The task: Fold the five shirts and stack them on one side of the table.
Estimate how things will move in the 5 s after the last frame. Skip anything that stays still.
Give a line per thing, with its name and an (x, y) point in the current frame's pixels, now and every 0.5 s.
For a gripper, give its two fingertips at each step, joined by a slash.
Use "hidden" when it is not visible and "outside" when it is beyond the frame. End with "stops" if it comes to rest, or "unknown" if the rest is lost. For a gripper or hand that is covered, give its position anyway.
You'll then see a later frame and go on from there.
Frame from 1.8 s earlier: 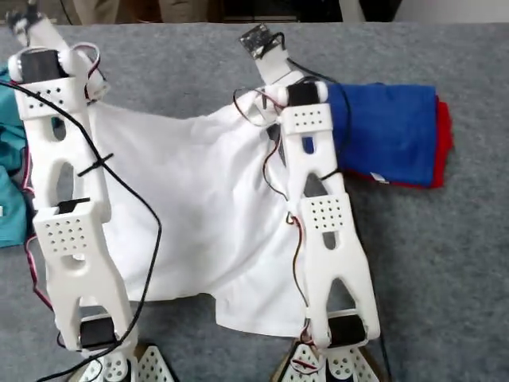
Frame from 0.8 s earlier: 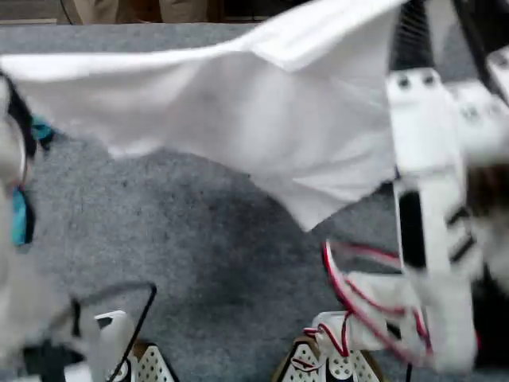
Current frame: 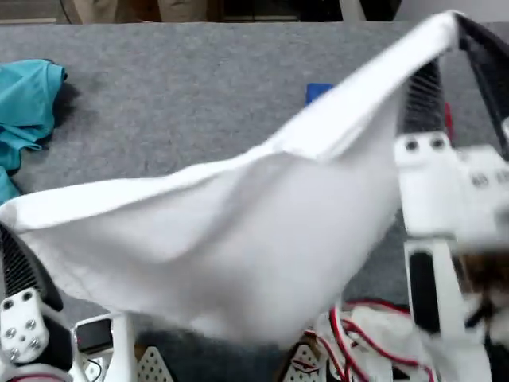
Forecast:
white printed T-shirt: (237, 221) (237, 191) (237, 220) (219, 231) (200, 178) (202, 150) (208, 170) (211, 183) (209, 193) (209, 197) (208, 200)
left gripper: (0, 219)/(0, 224) (0, 231)/(0, 236) (0, 255)/(0, 259) (8, 244)/(0, 251) (44, 118)/(35, 123) (49, 63)/(43, 67) (81, 107)/(76, 110) (89, 138)/(84, 141) (91, 177)/(85, 178) (99, 216)/(93, 218) (91, 222)/(86, 224)
right gripper: (444, 28)/(457, 14) (409, 25)/(417, 11) (445, 86)/(457, 69) (362, 40)/(371, 27) (270, 16)/(277, 10) (259, 0)/(266, 0) (275, 38)/(282, 34) (301, 84)/(307, 81) (304, 169)/(310, 166) (309, 237)/(314, 234) (306, 253)/(312, 250)

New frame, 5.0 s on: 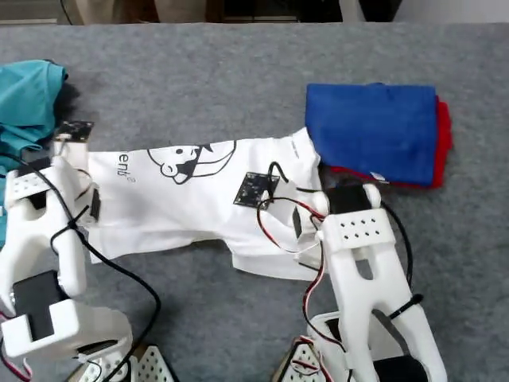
left gripper: (91, 222)/(86, 224) (95, 230)/(90, 230) (97, 238)/(91, 237) (94, 241)/(85, 239) (92, 244)/(78, 238) (93, 248)/(76, 239) (78, 231)/(57, 224) (84, 199)/(62, 196) (89, 177)/(69, 178) (82, 167)/(64, 169) (76, 160)/(59, 163)
right gripper: (306, 253)/(312, 250) (307, 255)/(313, 252) (308, 258)/(313, 255) (308, 259)/(313, 256) (308, 259)/(313, 256) (308, 259)/(313, 256) (309, 256)/(319, 247) (300, 210)/(314, 196) (292, 169)/(309, 156) (292, 151)/(308, 140) (291, 134)/(307, 123)

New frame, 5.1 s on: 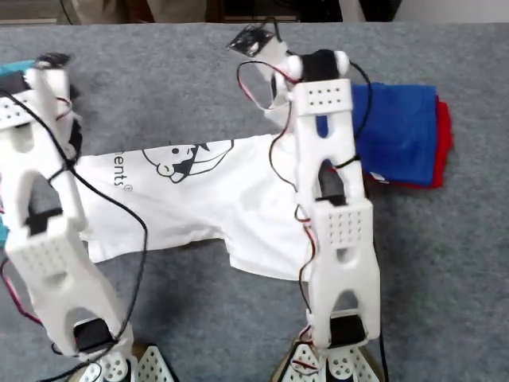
left gripper: (76, 162)/(58, 165) (93, 232)/(75, 229) (88, 240)/(73, 238) (92, 234)/(77, 239) (93, 235)/(79, 238) (95, 241)/(84, 241) (101, 250)/(91, 249) (106, 259)/(97, 257) (89, 234)/(80, 233) (79, 202)/(71, 202) (85, 206)/(78, 204)
right gripper: (289, 132)/(306, 120) (268, 182)/(281, 166) (274, 198)/(289, 181) (283, 195)/(297, 178) (292, 193)/(304, 179) (301, 181)/(309, 171) (302, 180)/(309, 172) (303, 180)/(309, 173) (303, 178)/(309, 172) (294, 197)/(301, 191) (307, 207)/(313, 202)

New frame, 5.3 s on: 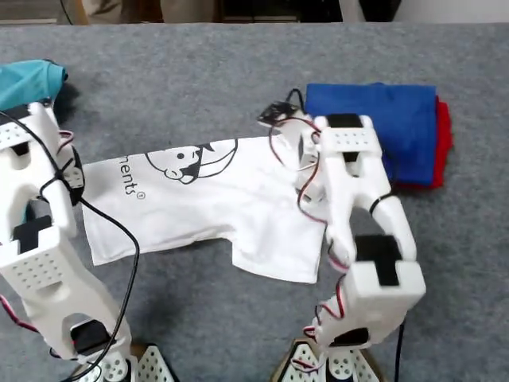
left gripper: (76, 204)/(69, 203) (89, 220)/(81, 219) (94, 255)/(86, 252) (94, 270)/(87, 268) (100, 266)/(92, 264) (104, 262)/(96, 260) (88, 269)/(80, 268) (74, 258)/(66, 257) (64, 252)/(56, 253) stops
right gripper: (313, 202)/(320, 197) (290, 186)/(297, 181) (278, 174)/(284, 168) (279, 154)/(285, 148) (279, 151)/(286, 145) (275, 159)/(282, 153) (275, 154)/(282, 148) (277, 157)/(283, 151) (275, 217)/(281, 207) (267, 270)/(273, 252) (264, 273)/(269, 255)

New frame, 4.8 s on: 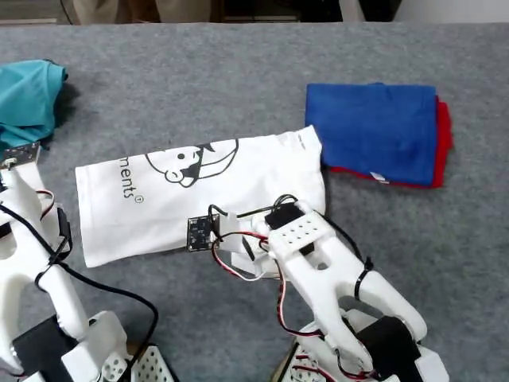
right gripper: (266, 275)/(270, 256) (261, 271)/(266, 252) (262, 267)/(266, 251) (262, 269)/(267, 254) (263, 270)/(268, 256) (264, 271)/(269, 258) (261, 274)/(265, 259) (261, 279)/(265, 266) (260, 275)/(263, 269) (261, 261)/(263, 255) (261, 244)/(263, 238)

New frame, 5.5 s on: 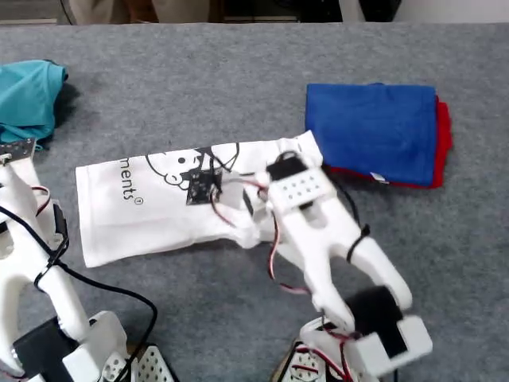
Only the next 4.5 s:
white printed T-shirt: (203, 197) (198, 194) (194, 191) stops
right gripper: (262, 227)/(264, 221) (256, 199)/(259, 193) (251, 171)/(253, 166) (249, 165)/(252, 152) (250, 163)/(253, 142) (254, 187)/(257, 166) (249, 175)/(252, 161) (257, 171)/(260, 159) (274, 160)/(277, 148) (278, 158)/(281, 147)

